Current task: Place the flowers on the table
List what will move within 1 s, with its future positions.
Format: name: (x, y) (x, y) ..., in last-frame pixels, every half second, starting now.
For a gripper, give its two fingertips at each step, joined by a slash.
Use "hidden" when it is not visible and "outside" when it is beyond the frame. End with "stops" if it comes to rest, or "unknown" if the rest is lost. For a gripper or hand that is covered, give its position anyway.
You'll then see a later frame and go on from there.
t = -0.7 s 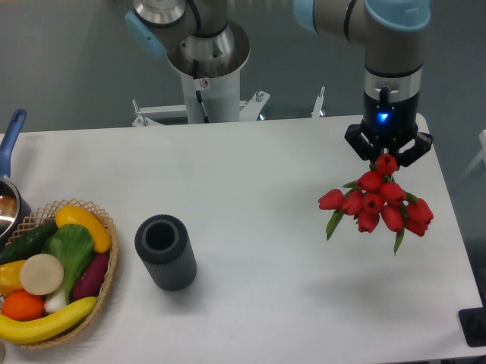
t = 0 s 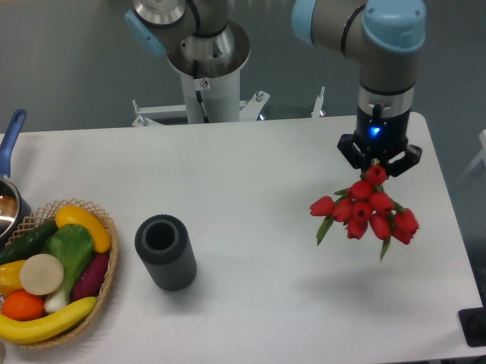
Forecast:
red tulip bouquet: (367, 209) (337, 224) (325, 246)
gripper: (380, 185)/(374, 184) (347, 198)/(341, 196) (341, 218)/(331, 214)

